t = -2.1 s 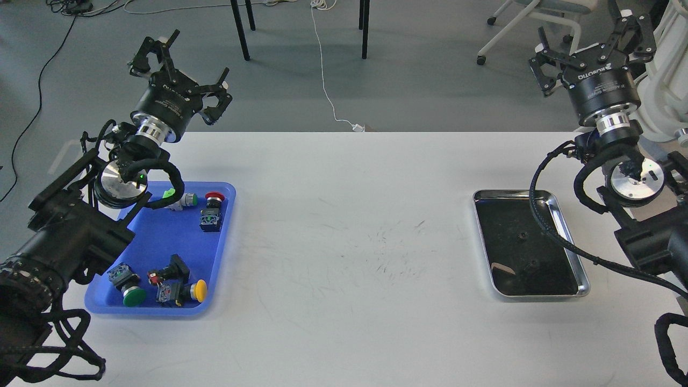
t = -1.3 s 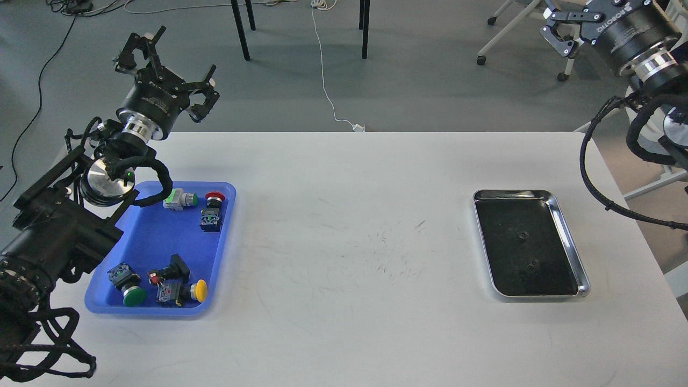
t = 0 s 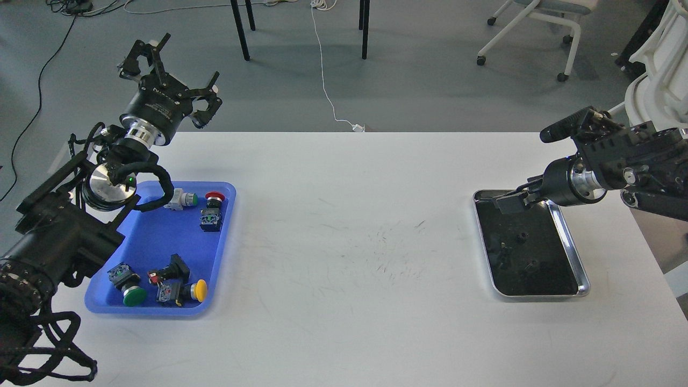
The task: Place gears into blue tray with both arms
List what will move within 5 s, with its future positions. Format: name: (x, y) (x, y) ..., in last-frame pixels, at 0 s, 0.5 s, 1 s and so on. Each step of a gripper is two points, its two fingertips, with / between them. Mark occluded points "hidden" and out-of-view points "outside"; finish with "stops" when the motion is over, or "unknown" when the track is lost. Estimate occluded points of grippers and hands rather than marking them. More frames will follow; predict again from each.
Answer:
small black gear: (522, 235) (522, 235) (521, 235) (494, 240) (442, 243) (389, 251) (339, 274) (333, 277) stops
robot's left gripper: (168, 40)/(213, 73) (170, 42)/(215, 75) (168, 42)/(214, 75) (164, 41)/(209, 74) (163, 39)/(209, 72) (156, 36)/(202, 70) (158, 40)/(203, 75) (159, 40)/(203, 76) (231, 64)/(250, 111) (324, 191)/(299, 198) (339, 280)/(315, 248)
robot's right gripper: (497, 200)/(526, 184) (510, 234)/(534, 221) (508, 236)/(528, 225) (515, 240)/(523, 236) (497, 211)/(504, 207) (381, 254)/(387, 249) (332, 277)/(343, 268) (334, 224)/(362, 212) (454, 69)/(468, 97) (577, 35)/(542, 78) (587, 100)/(539, 131)

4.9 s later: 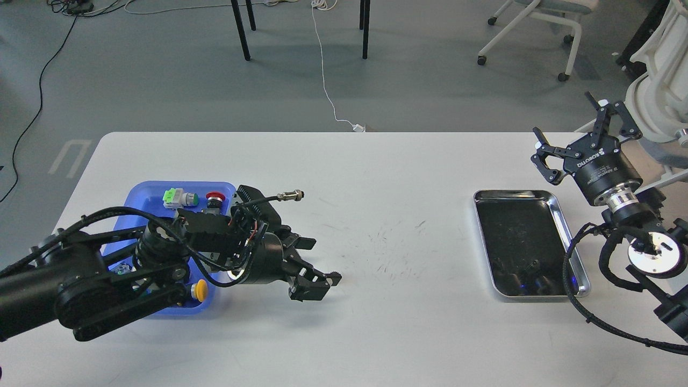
small black gear: (333, 277) (333, 277) (333, 276) (302, 264) (210, 236) (152, 238) stops
robot's left gripper: (339, 273)/(314, 243) (340, 290)/(326, 265) (340, 287)/(332, 274) (327, 275)/(325, 272) (218, 238)/(214, 234) (153, 238)/(138, 228) (181, 182)/(148, 180) (205, 50)/(210, 93) (172, 27)/(214, 67) (179, 50)/(219, 87) (178, 58)/(218, 93)
robot's right gripper: (587, 89)/(539, 121) (584, 116)/(537, 145) (594, 109)/(545, 137) (599, 106)/(548, 134) (600, 103)/(549, 131) (599, 101)/(548, 130) (611, 94)/(558, 124) (650, 8)/(596, 57) (500, 55)/(507, 94) (475, 206)/(506, 188) (512, 260)/(527, 239)

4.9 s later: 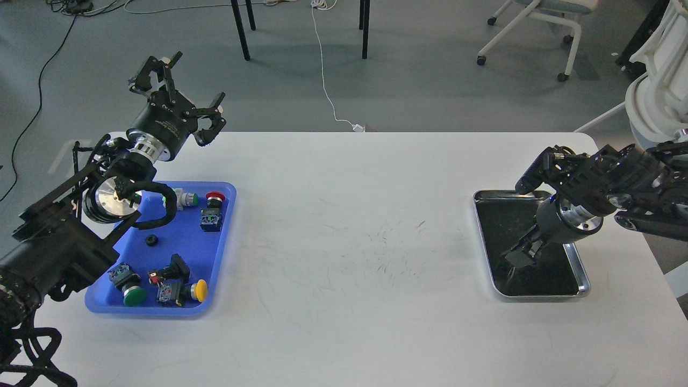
small black gear: (534, 263) (534, 263) (534, 266) (529, 259) (424, 197) (370, 250) (359, 263) stops
robot's left gripper: (178, 58)/(218, 93) (177, 59)/(217, 95) (176, 59)/(216, 94) (168, 55)/(208, 91) (160, 50)/(202, 86) (156, 44)/(200, 80) (153, 45)/(197, 81) (152, 45)/(195, 82) (167, 28)/(197, 75) (304, 81)/(291, 108) (359, 234)/(333, 207)
robot's right gripper: (509, 257)/(526, 236) (520, 269)/(533, 253) (529, 268)/(535, 260) (525, 261)/(529, 256) (413, 199)/(417, 193) (356, 256)/(360, 251) (356, 273)/(364, 261) (351, 252)/(372, 227) (398, 84)/(426, 92) (528, 15)/(507, 63) (607, 72)/(552, 104)

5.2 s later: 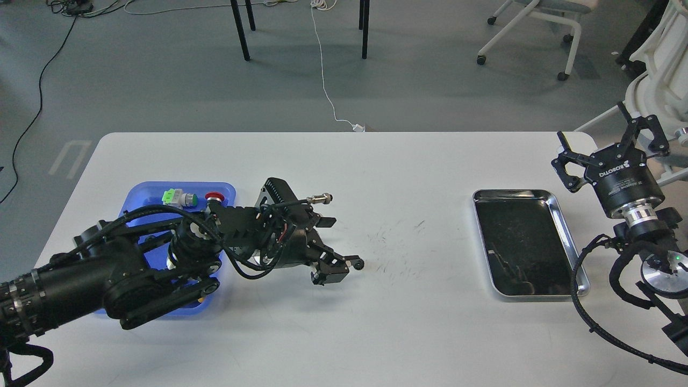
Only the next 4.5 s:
small black gear: (359, 263) (359, 263) (359, 263) (314, 245) (228, 209) (164, 222) stops
robot's left gripper: (357, 257)/(336, 225) (370, 269)/(356, 249) (369, 271)/(359, 259) (361, 264)/(358, 261) (225, 212)/(221, 209) (169, 224)/(163, 221) (183, 213)/(153, 204) (142, 39)/(145, 80) outside/(195, 37) (166, 48)/(211, 78)
robot's right gripper: (618, 105)/(563, 131) (627, 114)/(571, 139) (641, 105)/(583, 132) (648, 92)/(588, 121) (642, 93)/(583, 123) (643, 88)/(584, 119) (644, 87)/(584, 118) (670, 56)/(603, 87) outside/(621, 26) (607, 53)/(551, 74)

